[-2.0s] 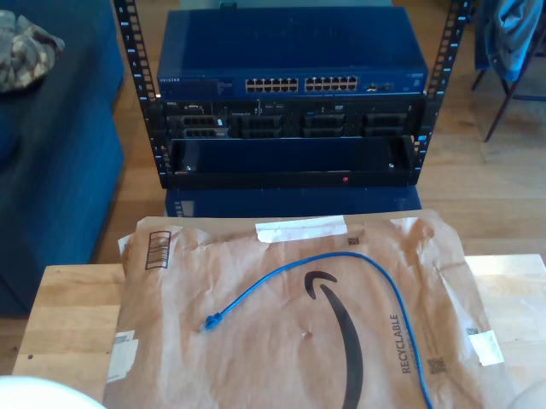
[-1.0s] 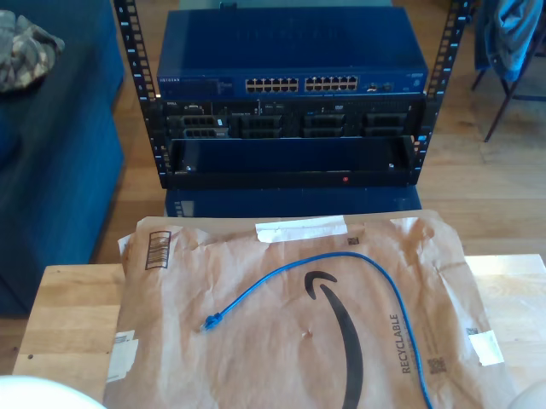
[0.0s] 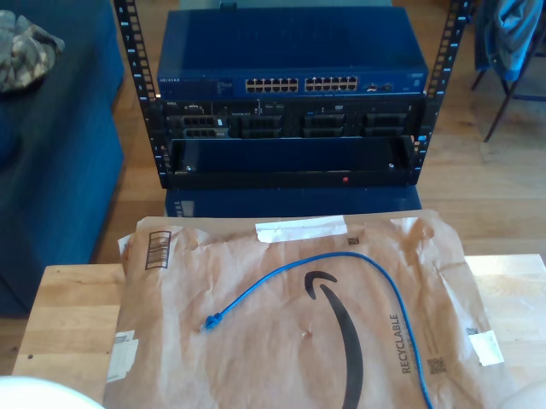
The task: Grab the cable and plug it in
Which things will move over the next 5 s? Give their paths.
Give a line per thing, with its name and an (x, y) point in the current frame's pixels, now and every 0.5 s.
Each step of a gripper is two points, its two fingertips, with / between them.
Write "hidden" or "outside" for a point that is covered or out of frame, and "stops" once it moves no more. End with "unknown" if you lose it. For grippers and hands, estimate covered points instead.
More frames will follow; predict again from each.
blue ethernet cable: (367, 259) (367, 259) (367, 259) (367, 259) (367, 259) (367, 259) (367, 260) (367, 261) (390, 263) (475, 270) (476, 258)
robot's left gripper: outside outside outside outside (19, 403)/(40, 344) (42, 390)/(59, 338) (47, 393)/(65, 341) (48, 394)/(65, 342) (61, 383)/(79, 331) (212, 301)/(224, 254) (286, 214)/(290, 164)
robot's right gripper: outside outside outside (496, 232)/(529, 282) (282, 258)/(313, 302) (232, 285)/(258, 320) (216, 300)/(240, 330) (221, 308)/(236, 328) (233, 295)/(237, 300) (359, 214)/(359, 221) (373, 170)/(372, 177)

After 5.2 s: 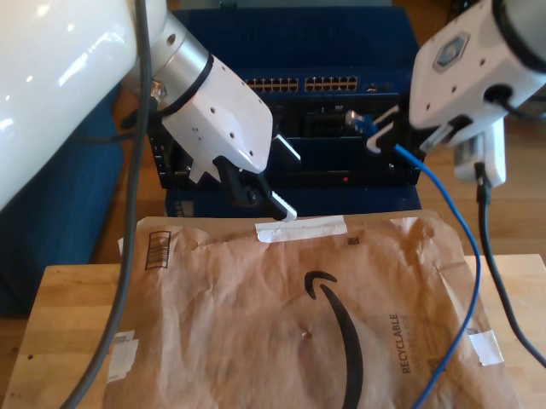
blue ethernet cable: (476, 254) (473, 241) (472, 242) (472, 242) (471, 242) (462, 242) (446, 241) (431, 241) (423, 242) (420, 244) (413, 245)
robot's left gripper: (288, 212)/(293, 161) (337, 137)/(341, 79) (351, 135)/(356, 87) (352, 122)/(354, 104) (350, 101)/(350, 89) (349, 109)/(349, 96) (350, 107)/(350, 99) (350, 99)/(350, 92) (300, 96)/(301, 92) (259, 85)/(263, 84) (221, 57)/(227, 58)
robot's right gripper: (382, 131)/(381, 140) (382, 113)/(381, 122) (382, 115)/(380, 123) (380, 116)/(379, 124) (378, 116)/(376, 124) (376, 116)/(374, 124) (375, 115)/(374, 124) (388, 85)/(378, 144) (442, 26)/(425, 102) outside/(424, 62) (300, 12)/(306, 123)

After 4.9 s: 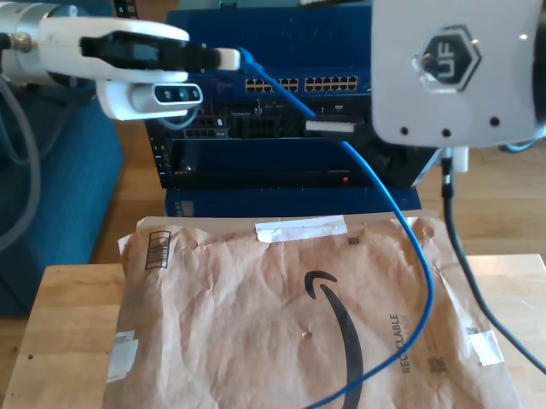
blue ethernet cable: (418, 245) (398, 243) (392, 241) (391, 236) (398, 233) (415, 225) (442, 225) (497, 245) (533, 264) (541, 277) (543, 281)
robot's left gripper: (231, 65)/(236, 65) (211, 58)/(218, 59) (207, 53)/(214, 54) (207, 50)/(214, 51) (206, 50)/(214, 51) (198, 47)/(209, 48) (144, 19)/(197, 24) (99, 148)/(112, 145) outside outside outside
robot's right gripper: (314, 8)/(320, 119) (254, 3)/(257, 114) (258, 10)/(255, 86) (246, 26)/(245, 71) (235, 40)/(234, 72) (236, 52)/(235, 63) (245, 62)/(244, 72) (354, 86)/(352, 94) (404, 125)/(403, 132) (408, 153)/(406, 159) (406, 157)/(405, 163)

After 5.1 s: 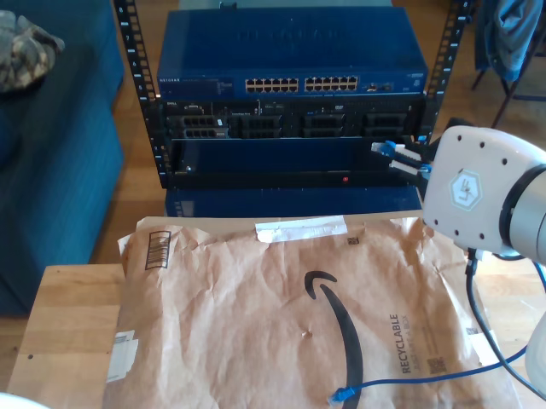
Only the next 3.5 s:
blue ethernet cable: (543, 281) (501, 285) (469, 278) stops
robot's right gripper: (406, 158)/(405, 164) (417, 169)/(416, 174) (423, 173)/(423, 175) (486, 205)/(484, 246) outside outside outside outside

